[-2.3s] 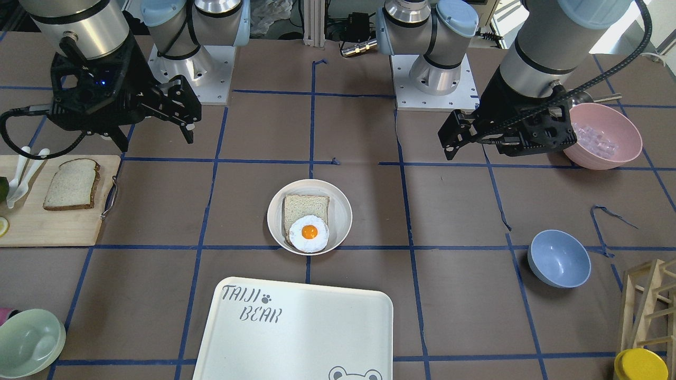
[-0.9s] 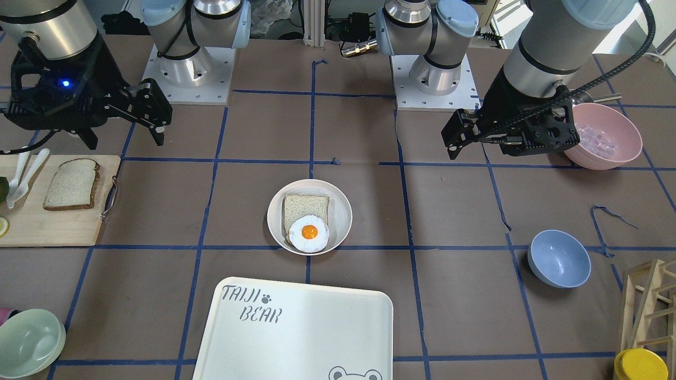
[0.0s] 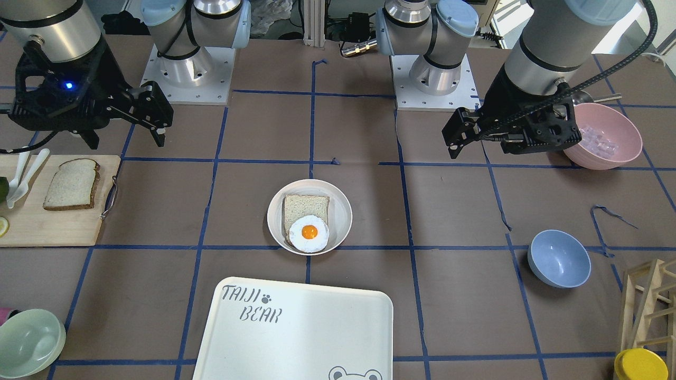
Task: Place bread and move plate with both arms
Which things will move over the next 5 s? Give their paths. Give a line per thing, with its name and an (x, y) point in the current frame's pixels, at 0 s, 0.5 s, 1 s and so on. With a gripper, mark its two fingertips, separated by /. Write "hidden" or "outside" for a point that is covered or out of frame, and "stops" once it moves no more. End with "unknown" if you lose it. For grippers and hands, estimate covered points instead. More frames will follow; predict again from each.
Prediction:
plain bread slice: (72, 184) (72, 184) (72, 184) (72, 184) (72, 184) (72, 184) (71, 184) (71, 185) (101, 186) (141, 189) (182, 191)
robot's right gripper: (161, 144)/(100, 146) (157, 152)/(99, 153) (121, 179)/(74, 176) (116, 190)/(80, 190) (107, 186)/(85, 185) (106, 185)/(89, 185) (98, 183)/(95, 183) (94, 182)/(91, 182) (89, 182)/(87, 182) (99, 169)/(97, 169) (186, 169)/(184, 169)

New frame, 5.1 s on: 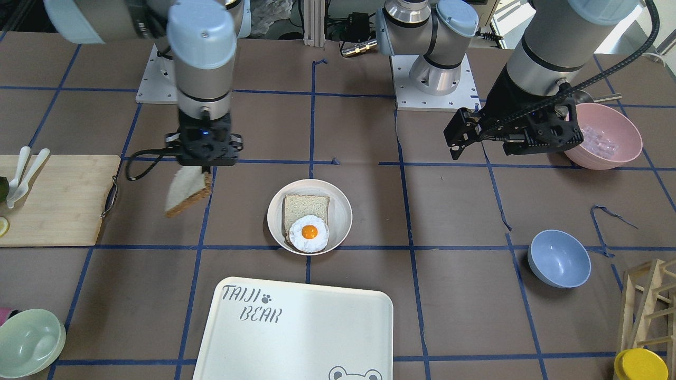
plain bread slice: (188, 191) (266, 197) (286, 208) (298, 214) (305, 217) stops
robot's left gripper: (503, 151)/(455, 155) (504, 151)/(456, 155) (508, 152)/(459, 155) (508, 152)/(459, 155) (508, 152)/(459, 155) (507, 153)/(458, 156) (501, 158)/(453, 161) (478, 162)/(433, 164) (446, 170)/(404, 173) (416, 179)/(377, 183) (402, 186)/(365, 192)
robot's right gripper: (205, 170)/(203, 170) (289, 182)/(288, 182) (315, 197)/(313, 197) (317, 200)/(315, 200) (321, 204)/(319, 204) (330, 206)/(311, 206) (298, 203)/(252, 208) (230, 167)/(172, 176) (205, 149)/(144, 159) (204, 141)/(144, 150) (204, 139)/(146, 148)

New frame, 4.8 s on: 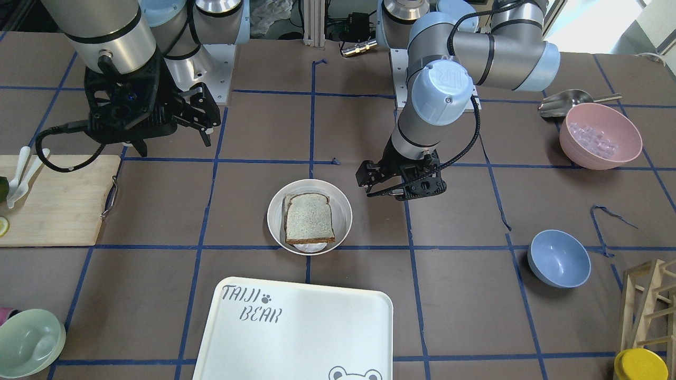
plain bread slice: (309, 220) (309, 220) (310, 220) (314, 221) (317, 223) (317, 226) (312, 233) (311, 242) (312, 253) (303, 280) (290, 318)
round white plate: (309, 216) (309, 216) (310, 217) (310, 218) (311, 220) (311, 223) (309, 229) (311, 238) (314, 248) (310, 274) (301, 312)
egg-topped bread slice: (305, 214) (305, 214) (306, 215) (307, 217) (308, 219) (308, 223) (305, 230) (306, 237) (310, 246) (305, 272) (297, 309)
fried egg: (308, 233) (308, 233) (309, 234) (313, 236) (316, 238) (317, 242) (315, 249) (316, 259) (320, 271) (312, 300) (301, 339)
robot's left gripper: (405, 182)/(368, 187) (392, 200)/(360, 205) (374, 213)/(348, 216) (365, 219)/(343, 221) (357, 222)/(346, 223) (350, 223)/(345, 223) (349, 226)/(347, 226) (355, 225)/(353, 225) (361, 239)/(359, 239) (360, 270)/(358, 270) (349, 312)/(347, 311)
robot's right gripper: (207, 142)/(149, 152) (192, 137)/(133, 143) stops

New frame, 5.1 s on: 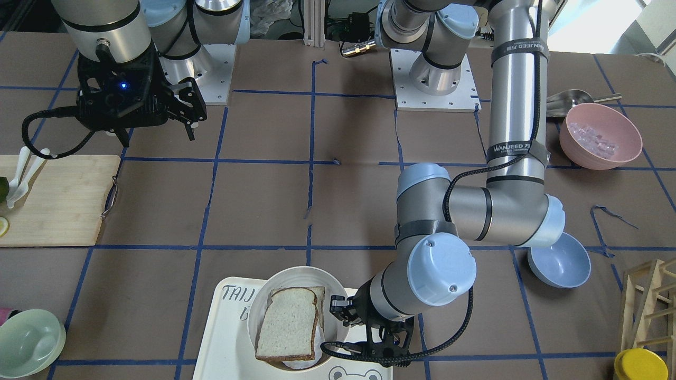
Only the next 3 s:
plain bread slice: (288, 324) (283, 344) (285, 349) stops
round white plate: (300, 318) (294, 336) stops
egg-topped bread slice: (296, 315) (291, 333) stops
fried egg: (299, 345) (295, 359) stops
robot's left gripper: (348, 317)/(346, 317) (342, 342)/(340, 342) (356, 350)/(336, 345) (408, 332)/(364, 325) (456, 256)/(406, 253) (468, 196)/(419, 195) (470, 153)/(423, 154)

